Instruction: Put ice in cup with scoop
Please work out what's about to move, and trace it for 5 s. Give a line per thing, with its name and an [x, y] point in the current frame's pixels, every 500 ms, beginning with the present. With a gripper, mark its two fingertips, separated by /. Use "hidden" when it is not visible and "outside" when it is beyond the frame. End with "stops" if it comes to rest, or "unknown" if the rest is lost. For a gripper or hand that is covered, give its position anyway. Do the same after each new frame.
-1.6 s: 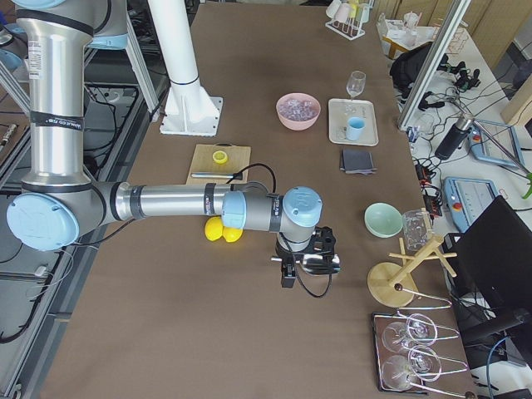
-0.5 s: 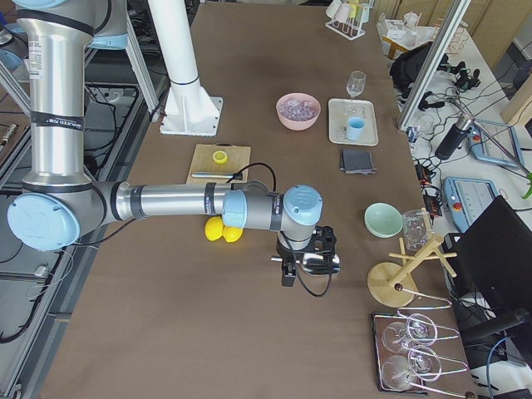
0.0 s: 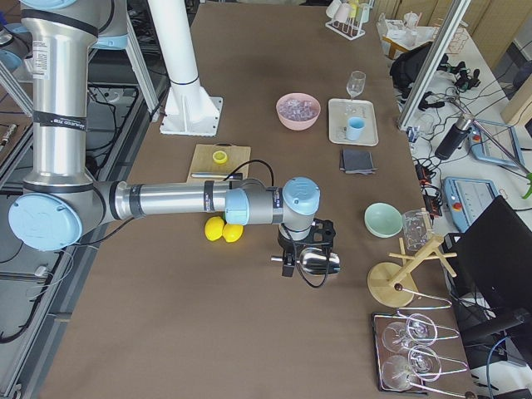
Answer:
metal scoop: [313, 261] [313, 261] [313, 261] [313, 261] [313, 261] [313, 259] [313, 254] [312, 227] [311, 192] [309, 157] [305, 136]
robot's left gripper: outside/[309, 4] [316, 13]/[309, 21] [320, 31]/[306, 36] [317, 59]/[301, 60] [315, 77]/[299, 77] [319, 89]/[302, 88] [316, 95]/[300, 94] [313, 97]/[297, 96] [308, 100]/[291, 98] [301, 106]/[284, 105] [303, 107]/[285, 106]
robot's right gripper: [288, 244]/[286, 271] [290, 236]/[287, 261] [285, 245]/[282, 270] [285, 245]/[282, 269] [283, 247]/[280, 268] [281, 252]/[279, 268] [280, 254]/[280, 259] [285, 228]/[286, 233] [293, 195]/[296, 200] [286, 170]/[289, 174] [286, 147]/[291, 150]

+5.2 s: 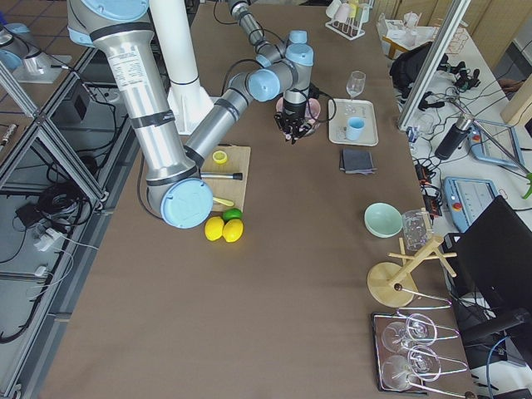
metal scoop: [303, 128] [300, 116] [298, 105] [296, 101] [294, 102] [295, 105] [296, 107] [296, 111] [297, 113] [298, 114] [301, 115]
robot's right gripper: [288, 137]/[293, 139] [291, 123]/[296, 124] [290, 108]/[295, 108] [289, 100]/[294, 100] [288, 101]/[293, 101] [289, 106]/[294, 106] [291, 109]/[296, 109] [289, 118]/[294, 118] [286, 129]/[291, 129] [286, 133]/[290, 134] [289, 136]/[294, 138]

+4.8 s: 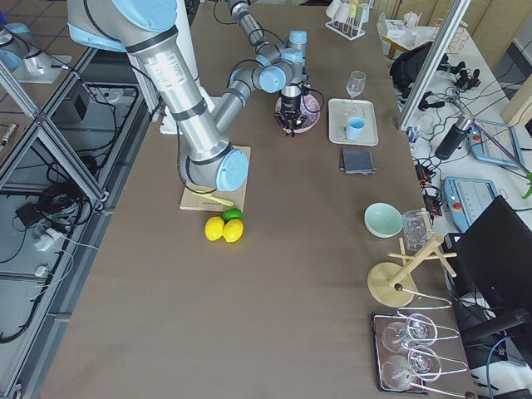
metal scoop: [299, 115] [304, 114] [310, 114] [324, 115] [340, 116] [345, 119] [348, 121] [347, 122] [345, 122] [340, 154] [335, 188]
robot's left gripper: [302, 107]/[285, 106] [302, 107]/[285, 106] [302, 107]/[285, 106] [302, 107]/[285, 106] [302, 107]/[285, 106] [303, 105]/[286, 105] [306, 103]/[289, 103] [309, 98]/[292, 98] [312, 93]/[295, 93] [314, 76]/[298, 77] [318, 58]/[306, 63]
robot's right gripper: [288, 136]/[292, 137] [291, 138]/[295, 139] [290, 131]/[294, 133] [298, 123]/[302, 126] [317, 132]/[321, 135] [328, 129]/[332, 132] [330, 126]/[334, 128] [333, 126]/[337, 128] [329, 127]/[333, 130] [316, 151]/[320, 154] [301, 191]/[302, 195]

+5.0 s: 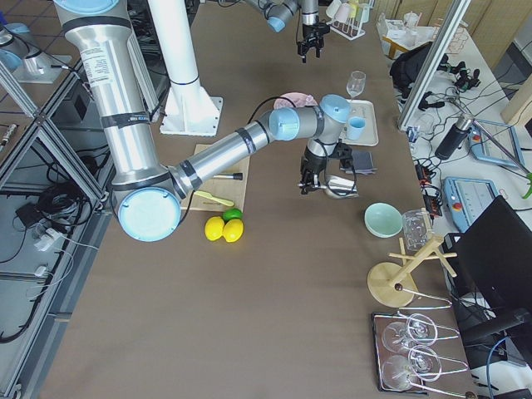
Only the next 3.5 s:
metal scoop: [336, 186] [330, 213] [324, 239] [318, 256] [313, 259] stops
robot's left gripper: [318, 59]/[305, 64] [322, 34]/[314, 41] [320, 15]/[317, 22] [318, 7]/[315, 14] outside/[312, 6] outside/[307, 2] stops
robot's right gripper: [302, 188]/[303, 193] [292, 222]/[291, 227] [286, 245]/[285, 250] [283, 244]/[282, 259] [282, 240]/[280, 265] [281, 247]/[280, 274] [278, 257]/[278, 286] [277, 260]/[277, 290]

